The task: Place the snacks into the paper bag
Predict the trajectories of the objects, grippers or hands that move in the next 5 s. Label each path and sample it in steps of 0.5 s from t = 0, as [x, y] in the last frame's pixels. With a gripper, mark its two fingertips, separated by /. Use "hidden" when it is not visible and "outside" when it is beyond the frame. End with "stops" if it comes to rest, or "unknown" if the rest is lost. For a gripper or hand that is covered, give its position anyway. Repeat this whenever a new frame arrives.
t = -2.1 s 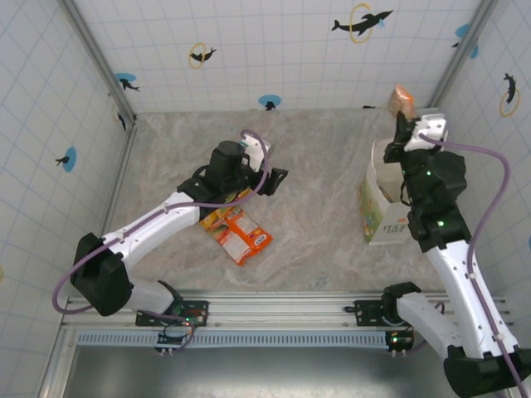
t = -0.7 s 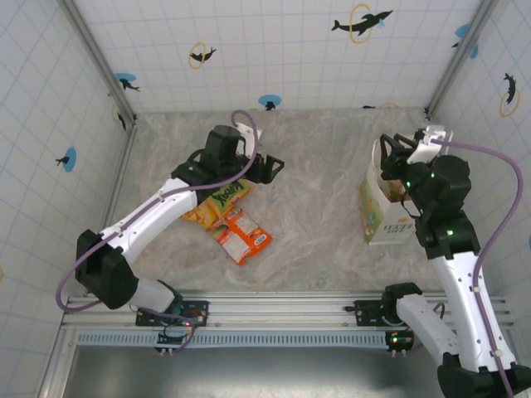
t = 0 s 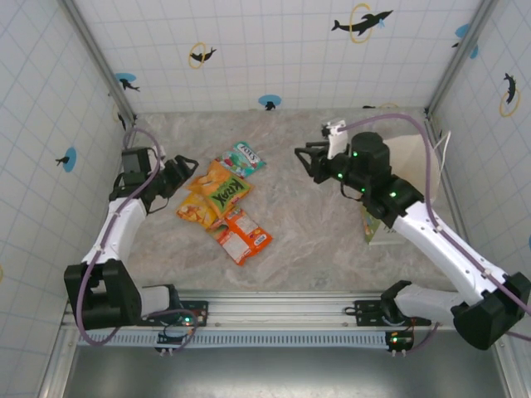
orange and green Krax bag: [221, 188] [221, 188] [221, 188] [225, 188] [230, 179] [235, 167] [240, 155] [249, 161] [258, 168] [276, 166] [308, 151]
robot's left gripper: [184, 178]/[197, 164] [190, 192]/[202, 177] [196, 195]/[206, 180] [207, 191]/[215, 180] [212, 179]/[213, 177] [212, 163]/[212, 163] [232, 151]/[233, 151] [249, 160]/[249, 161] [251, 160]/[251, 160] [254, 159]/[254, 161] [248, 148]/[254, 154]
robot's right gripper: [296, 151]/[306, 146] [271, 165]/[281, 159] [268, 164]/[277, 158] [267, 165]/[277, 158] [271, 162]/[281, 155] [276, 166]/[286, 159] [269, 175]/[283, 160] [262, 185]/[275, 160] [265, 181]/[271, 167] [274, 180]/[276, 175] [318, 151]/[318, 151]

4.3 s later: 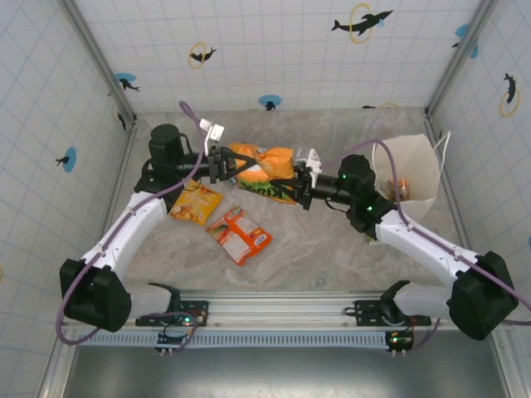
orange and green Krax bag: [263, 172] [295, 157] [327, 142] [359, 128] [396, 119] [412, 132] [407, 165] [404, 182] stops
robot's left gripper: [254, 161]/[254, 162] [251, 152]/[255, 159] [247, 147]/[254, 152] [248, 148]/[257, 152] [254, 150]/[263, 155] [257, 152]/[267, 156] [258, 152]/[268, 156] [255, 152]/[266, 154] [221, 169]/[234, 163] [217, 223]/[226, 211] [213, 241]/[222, 229]
robot's right gripper: [271, 181]/[274, 174] [308, 161]/[308, 161] [324, 150]/[324, 150] [361, 140]/[362, 139] [404, 127]/[406, 127] [411, 145]/[413, 146] [411, 155]/[421, 156] [393, 149]/[407, 148] [331, 154]/[343, 148] [269, 191]/[280, 181] [249, 220]/[260, 210]

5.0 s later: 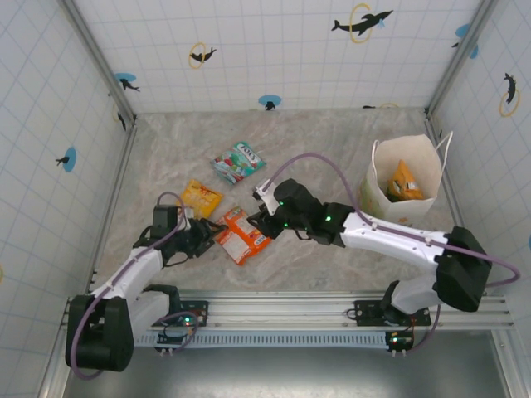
red-orange snack packet with white labels: [239, 235] [239, 235] [239, 235] [239, 234] [240, 221] [239, 193] [250, 173] [266, 170] [275, 173] [285, 166] [334, 122]
robot's left gripper: [214, 241]/[222, 228] [214, 243]/[222, 231] [219, 238]/[225, 229] [225, 234]/[228, 230] [226, 216]/[227, 216] [228, 189]/[228, 189] [238, 163]/[238, 163] [253, 164]/[253, 164] [260, 168]/[260, 168] [263, 160]/[263, 165] [250, 142]/[261, 151]
robot's right gripper: [249, 220]/[260, 209] [249, 237]/[259, 228] [250, 240]/[260, 233] [249, 239]/[259, 233] [251, 232]/[262, 225] [265, 205]/[277, 197] [278, 188]/[290, 178] [286, 181]/[298, 167] [281, 186]/[284, 177] [286, 180]/[288, 176] [329, 139]/[333, 136]

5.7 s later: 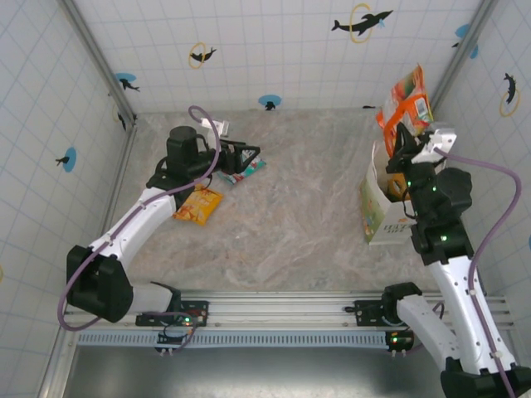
red-orange snack packet with white labels: [405, 113] [405, 134] [402, 161] [389, 190] [388, 191] hidden [387, 192] stops
yellow snack packet: [197, 202] [197, 202] [197, 202] [197, 202] [197, 202] [197, 202] [197, 202] [198, 203] [203, 204] [208, 202] [211, 192]
robot's left gripper: [246, 146]/[259, 150] [247, 148]/[260, 152] [247, 149]/[260, 153] [248, 153]/[261, 156] [220, 153]/[234, 148] [175, 195]/[185, 182] [166, 218]/[172, 203] [165, 210]/[171, 197] [186, 217]/[192, 206] [201, 217]/[203, 214] [202, 203]/[202, 203]
robot's right gripper: [401, 124]/[406, 124] [397, 154]/[402, 154] [399, 163]/[409, 164] [396, 154]/[417, 156] [355, 134]/[371, 131] [277, 161]/[290, 152] [235, 192]/[248, 181] [226, 198]/[238, 187] [225, 199]/[236, 188] [226, 201]/[238, 191] [242, 198]/[254, 187]

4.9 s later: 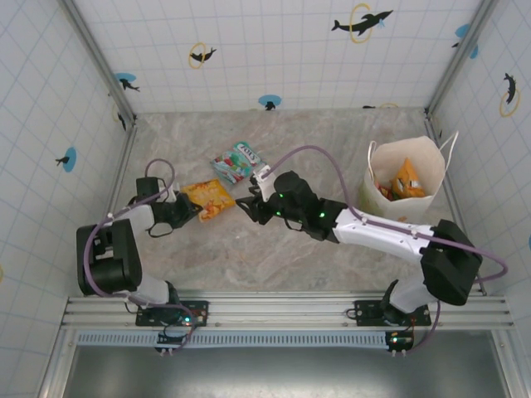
yellow snack packet: [208, 198] [220, 168] [246, 170] [259, 173] [263, 173] [272, 169] [286, 158] [342, 123] [395, 111] [396, 137] [398, 153]
robot's left gripper: [201, 209]/[202, 208] [210, 180]/[211, 180] [240, 182]/[240, 182] [250, 183]/[250, 182] [253, 182]/[253, 182] [247, 182]/[256, 173] [223, 163]/[240, 153] [221, 165]/[239, 157] [228, 168]/[244, 160] [230, 169]/[246, 162] [231, 172]/[247, 166]
robot's right gripper: [237, 201]/[249, 191] [255, 198]/[266, 183] [262, 203]/[264, 185] [268, 201]/[265, 187] [267, 183]/[267, 180] [273, 182]/[273, 180] [294, 167]/[295, 165] [332, 130]/[335, 128] [401, 133]/[404, 133] [395, 159]/[397, 159] [397, 165]/[400, 165]

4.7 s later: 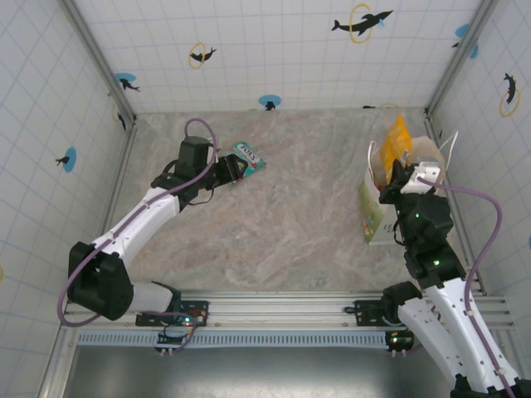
yellow snack packet: [397, 149] [399, 155] [396, 165] hidden hidden hidden [385, 182] hidden hidden hidden [385, 182]
robot's left gripper: [230, 171]/[247, 164] [231, 172]/[247, 166] [231, 172]/[247, 166] [231, 173]/[247, 167] [207, 175]/[217, 165] [215, 184]/[222, 173] [224, 172]/[229, 162] [227, 169]/[227, 169] [222, 154]/[222, 154] [223, 147]/[223, 147] [231, 147]/[231, 147]
robot's right gripper: [396, 161]/[398, 161] [398, 167]/[400, 167] [394, 168]/[398, 169] [395, 153]/[411, 154] [336, 147]/[349, 142] [293, 162]/[305, 154] [287, 163]/[299, 154] [291, 157]/[303, 148] [292, 166]/[304, 154] [280, 178]/[291, 164] [263, 201]/[270, 184]

